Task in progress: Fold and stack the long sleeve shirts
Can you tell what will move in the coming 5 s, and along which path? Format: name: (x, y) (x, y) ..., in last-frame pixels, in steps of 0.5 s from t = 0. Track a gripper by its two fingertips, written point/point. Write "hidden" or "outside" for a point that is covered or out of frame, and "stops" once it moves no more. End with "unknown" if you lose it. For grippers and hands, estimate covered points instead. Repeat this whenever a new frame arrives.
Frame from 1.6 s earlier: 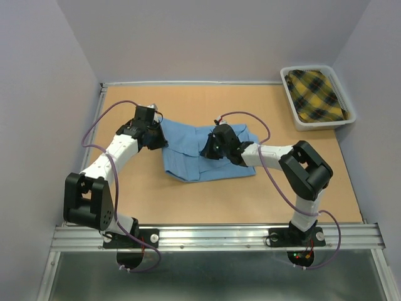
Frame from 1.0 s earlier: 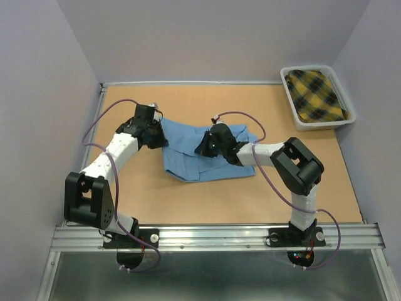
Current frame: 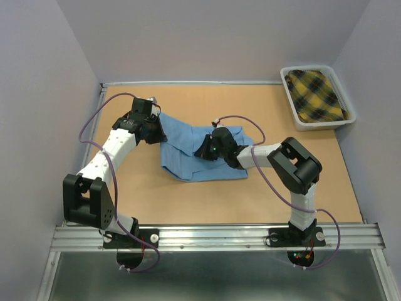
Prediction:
light blue shirt: (202, 151) (200, 150) (198, 149) (203, 150) (207, 151) (213, 150) (219, 152) (220, 154) (220, 154) (219, 152) (219, 149)
robot's left gripper: (165, 140)/(166, 139) (165, 140)/(166, 140) (167, 134)/(168, 133) (176, 135)/(176, 135) (183, 136)/(184, 136) (197, 136)/(197, 136) (214, 141)/(215, 141) (225, 148)/(226, 148) (223, 145)/(223, 145) (221, 139)/(232, 138) (215, 124)/(229, 120)
robot's right gripper: (195, 153)/(195, 153) (192, 152)/(192, 152) (183, 152)/(183, 152) (183, 151)/(183, 151) (198, 144)/(198, 144) (236, 144)/(238, 145) (238, 155)/(240, 156) (234, 155)/(236, 156) (237, 153)/(242, 155) (241, 147)/(248, 149) (235, 150)/(246, 152)

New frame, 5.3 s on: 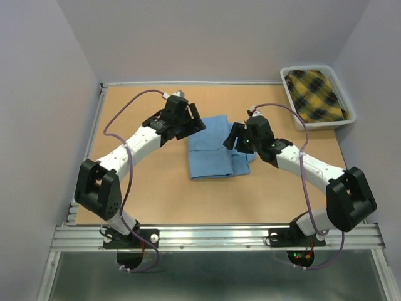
light blue shirt: (219, 147) (219, 146) (220, 145) (223, 145) (230, 146) (234, 147) (235, 147) (239, 147) (245, 144) stops
robot's left gripper: (192, 133)/(206, 127) (175, 151)/(188, 145) (174, 155)/(186, 150) (179, 155)/(187, 152) (184, 154)/(192, 151) (198, 153)/(207, 150) (213, 153)/(220, 151) (214, 157)/(222, 155) (216, 157)/(224, 154) (216, 150)/(226, 148) (217, 103)/(233, 107)
robot's right gripper: (225, 142)/(237, 145) (220, 140)/(231, 142) (224, 141)/(224, 141) (228, 135)/(228, 135) (240, 142)/(240, 142) (243, 145)/(243, 145) (245, 144)/(245, 144) (249, 142)/(249, 142) (256, 144)/(256, 144) (258, 138)/(267, 141) (267, 131)/(279, 137)

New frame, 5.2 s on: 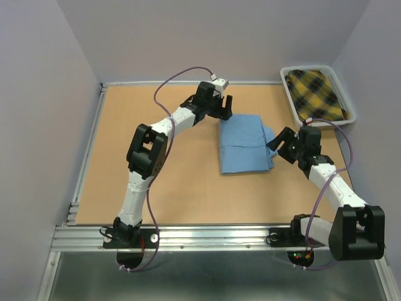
light blue shirt: (246, 144) (244, 145) (232, 156) (230, 165) (230, 165) (230, 165) (230, 164) (227, 164) stops
robot's left gripper: (218, 110)/(231, 114) (221, 125)/(221, 125) (204, 158)/(205, 157) (189, 150)/(203, 144) (200, 135)/(215, 137) (206, 137)/(216, 140) (213, 141)/(213, 141) (208, 138)/(208, 138) (201, 142)/(205, 142) (186, 137)/(200, 133) (185, 164)/(198, 162)
robot's right gripper: (267, 144)/(278, 152) (266, 153)/(276, 161) (257, 158)/(267, 165) (257, 157)/(266, 162) (260, 151)/(270, 158) (257, 153)/(264, 157) (260, 153)/(260, 153) (258, 146)/(258, 146) (254, 148)/(257, 149) (257, 133)/(264, 136) (224, 154)/(231, 157)

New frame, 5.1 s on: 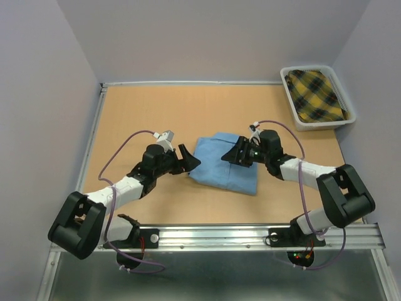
robot's left gripper: (186, 163)/(200, 161) (191, 168)/(204, 166) (193, 172)/(206, 170) (191, 162)/(205, 158) (195, 160)/(209, 157) (189, 158)/(203, 154) (193, 162)/(205, 159) (193, 170)/(205, 166) (199, 172)/(210, 169) (201, 177)/(205, 175) (189, 187)/(198, 181)

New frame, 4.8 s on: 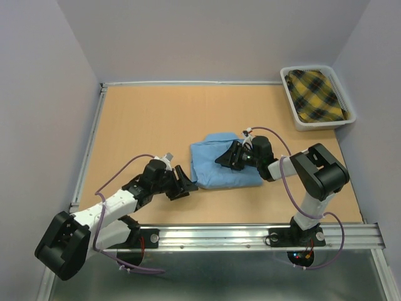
robot's left gripper: (189, 192)/(197, 187) (192, 178)/(203, 173) (198, 178)/(210, 175) (204, 182)/(213, 178) (203, 194)/(209, 190) (200, 199)/(207, 194) (213, 164)/(220, 159) (210, 195)/(214, 191) (204, 193)/(206, 189) (214, 140)/(221, 134) (200, 156)/(204, 151)
robot's right gripper: (216, 160)/(221, 163) (216, 160)/(221, 163) (216, 160)/(221, 163) (216, 160)/(221, 163) (216, 160)/(221, 163) (216, 160)/(222, 163) (226, 143)/(233, 147) (238, 168)/(243, 175) (243, 163)/(248, 169) (235, 126)/(241, 130) (230, 136)/(235, 142)

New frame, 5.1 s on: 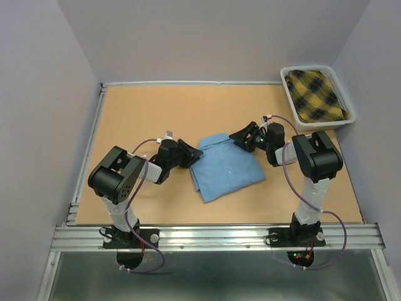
light blue shirt: (226, 167) (225, 166) (223, 166) (223, 166) (223, 166) (223, 166) (216, 167) (214, 169) stops
robot's left gripper: (199, 157)/(202, 152) (192, 146)/(197, 141) (199, 151)/(209, 146) (191, 176)/(197, 171) (193, 179)/(197, 177) (196, 177)/(196, 177) (190, 181)/(190, 181) (187, 182)/(187, 182) (185, 182)/(185, 182) (177, 171)/(185, 165) (192, 156)/(198, 152)
robot's right gripper: (231, 135)/(236, 141) (238, 128)/(243, 133) (244, 152)/(250, 156) (249, 163)/(257, 166) (249, 164)/(258, 167) (249, 161)/(257, 164) (229, 165)/(235, 167) (223, 179)/(228, 182) (243, 166)/(247, 171) (247, 153)/(252, 157) (222, 141)/(227, 145)

